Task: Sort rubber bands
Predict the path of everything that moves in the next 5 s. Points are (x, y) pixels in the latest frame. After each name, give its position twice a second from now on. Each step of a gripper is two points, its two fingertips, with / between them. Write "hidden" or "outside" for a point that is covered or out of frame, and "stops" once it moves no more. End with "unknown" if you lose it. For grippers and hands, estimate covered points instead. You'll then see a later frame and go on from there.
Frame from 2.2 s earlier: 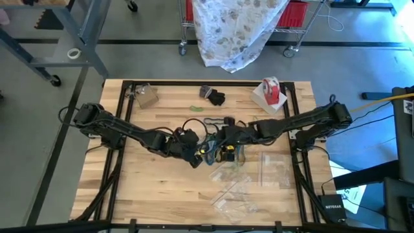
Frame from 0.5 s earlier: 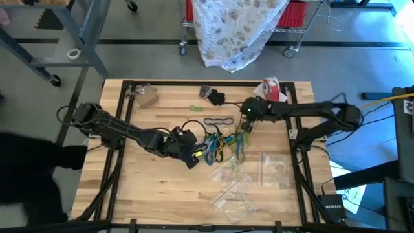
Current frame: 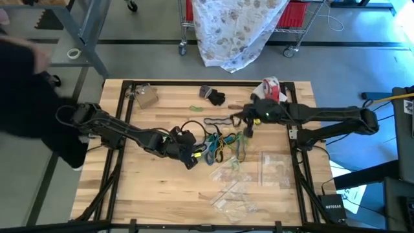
small clear plastic bag: (204, 149) (188, 137) (189, 137) (190, 137) (191, 137) (192, 137) (192, 138) (193, 139) (195, 147) (196, 154) (197, 155)
robot's left gripper: (195, 146)/(195, 146) (183, 135)/(183, 135) (184, 134)/(184, 134) (184, 134)/(184, 134) (184, 134)/(184, 134) (185, 134)/(185, 134) (185, 134)/(185, 134) (186, 135)/(186, 135) (185, 140)/(185, 140) (193, 149)/(193, 149) (196, 150)/(196, 150)
robot's right gripper: (234, 116)/(234, 116) (222, 153)/(222, 153) (203, 164)/(203, 164) (201, 165)/(199, 159) (199, 169)/(198, 162) (198, 173)/(198, 165) (196, 172)/(196, 165) (194, 161)/(194, 161) (197, 161)/(197, 161) (190, 158)/(190, 158) (187, 156)/(187, 156)

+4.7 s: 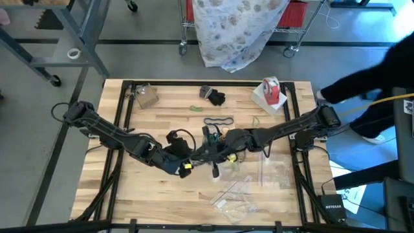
small clear plastic bag: (197, 155) (196, 154) (195, 150) (195, 144) (199, 143) (197, 144) (194, 146) (191, 148) (188, 146) stops
robot's left gripper: (195, 150)/(195, 150) (197, 151)/(197, 151) (195, 149)/(195, 149) (195, 149)/(195, 149) (197, 146)/(197, 146) (191, 143)/(191, 143) (190, 142)/(190, 142) (182, 139)/(182, 139) stops
robot's right gripper: (188, 157)/(188, 157) (187, 156)/(187, 156) (194, 154)/(194, 154) (198, 144)/(198, 144) (196, 147)/(197, 144) (202, 147)/(202, 137) (220, 146)/(220, 136) (222, 166)/(222, 157) (217, 164)/(217, 159) (228, 165)/(228, 164) (225, 165)/(225, 164)

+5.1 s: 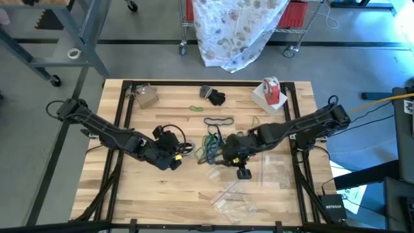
small clear plastic bag: (188, 148) (188, 152) (184, 148) (180, 145) (181, 144) (183, 146) stops
large olive-gray rubber band: hidden (222, 176) (202, 167) (199, 170) stops
robot's left gripper: (182, 143)/(182, 143) (181, 146)/(181, 146) (174, 140)/(174, 140) (173, 140)/(173, 140) (174, 140)/(174, 140) (177, 141)/(177, 141) stops
robot's right gripper: (228, 167)/(228, 167) (217, 179)/(216, 178) (200, 172)/(199, 168) (205, 172)/(203, 165) (199, 171)/(200, 165) (197, 170)/(199, 164) (194, 173)/(196, 167) (193, 173)/(195, 167) (195, 173)/(196, 166) (194, 173)/(195, 166) (199, 176)/(201, 164)

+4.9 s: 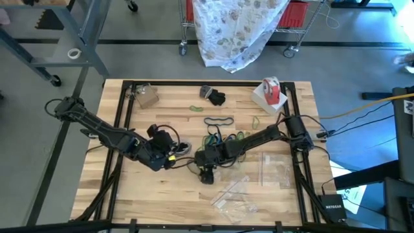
small clear plastic bag: (184, 148) (184, 148) (184, 148) (185, 149) (185, 150) (188, 157) (193, 165) (195, 166) (196, 164) stops
robot's left gripper: (177, 143)/(177, 143) (177, 143)/(177, 143) (177, 143)/(177, 143) (177, 143)/(177, 143) (177, 144)/(177, 144) (180, 152)/(180, 152) (189, 160)/(189, 160) (192, 161)/(192, 161) (193, 158)/(193, 158) stops
robot's right gripper: (200, 175)/(202, 163) (196, 176)/(198, 165) (192, 174)/(195, 164) (194, 167)/(195, 161) (196, 164)/(196, 164) (200, 162)/(200, 162) (191, 154)/(191, 154) (185, 152)/(185, 152) stops

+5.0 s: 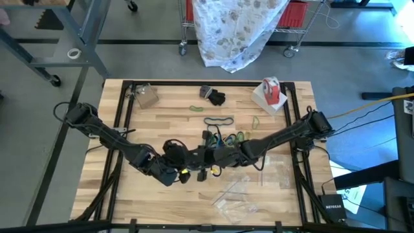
small clear plastic bag: (196, 162) (194, 162) (191, 159) (183, 150) (180, 146) (180, 146) (171, 155) (162, 163) (161, 167) (159, 170) (158, 171)
robot's left gripper: (193, 156)/(193, 156) (190, 158)/(190, 158) (190, 157)/(190, 157) (178, 145)/(178, 145) (173, 140)/(173, 140) (172, 142)/(172, 142) (162, 151)/(162, 151) (157, 159)/(157, 159) (153, 166)/(153, 166) stops
robot's right gripper: (184, 153)/(184, 153) (189, 155)/(189, 155) (192, 157)/(192, 157) (198, 164)/(198, 155) (203, 165)/(201, 156) (200, 164)/(199, 154) (189, 183)/(191, 173) (177, 190)/(182, 181) (175, 194)/(181, 186) (178, 191)/(182, 184) (180, 186)/(181, 186)

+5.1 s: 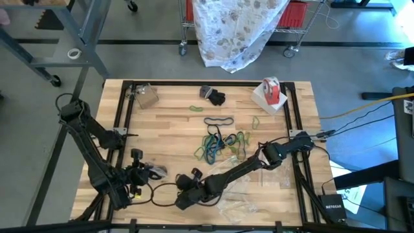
small clear plastic bag: (158, 172) (160, 173) (160, 173) (160, 172) (160, 172) (160, 174) (161, 175) (164, 178) (167, 183) (171, 189) (171, 188)
large olive-gray rubber band: (186, 189) (186, 189) (186, 189) (186, 189) (186, 189) (185, 189) (183, 188) (182, 191) (182, 196) hidden hidden
robot's left gripper: (154, 167)/(154, 167) (154, 167)/(154, 167) (154, 168)/(154, 168) (154, 168)/(154, 168) (154, 168)/(154, 168) (155, 169)/(155, 169) (156, 172)/(156, 172) (157, 173)/(157, 173) (163, 181)/(163, 181) (172, 184)/(172, 184) (175, 180)/(175, 180)
robot's right gripper: (180, 188)/(180, 188) (182, 193)/(186, 185) (185, 186)/(190, 177) (182, 193)/(186, 184) (179, 195)/(183, 186) (179, 191)/(183, 182) (178, 185)/(183, 177) (182, 180)/(182, 180) (176, 193)/(176, 193) (158, 185)/(158, 185) (156, 182)/(156, 182)

